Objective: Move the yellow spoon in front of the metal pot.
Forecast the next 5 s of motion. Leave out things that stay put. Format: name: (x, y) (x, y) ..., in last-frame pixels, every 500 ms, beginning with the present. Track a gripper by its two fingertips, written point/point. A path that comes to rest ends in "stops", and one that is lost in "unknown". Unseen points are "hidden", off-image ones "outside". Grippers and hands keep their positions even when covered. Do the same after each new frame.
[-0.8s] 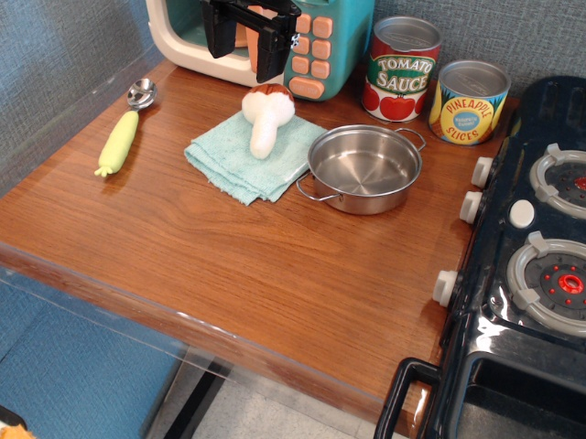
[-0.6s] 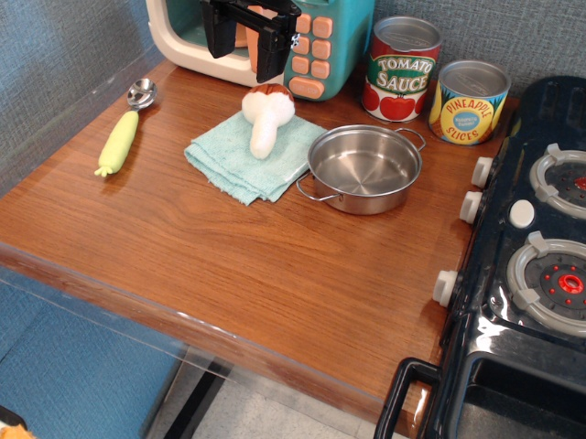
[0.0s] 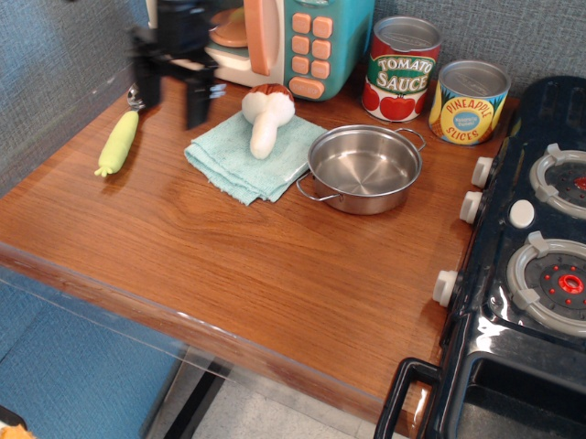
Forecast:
yellow-handled spoon: (125, 129) (125, 129) (125, 129) (122, 128) (138, 117) (172, 121) (261, 189) (350, 257) (363, 270) (352, 268) (342, 265)
black robot gripper: (149, 105)/(194, 127) (91, 119)/(138, 142) (78, 136)/(128, 155) (87, 146)/(122, 158) (104, 137)/(137, 148) (136, 142)/(172, 154) (224, 212)/(261, 227) (313, 282)/(351, 300) (326, 294)/(362, 313) (309, 288)/(348, 311) (295, 269)/(350, 303)

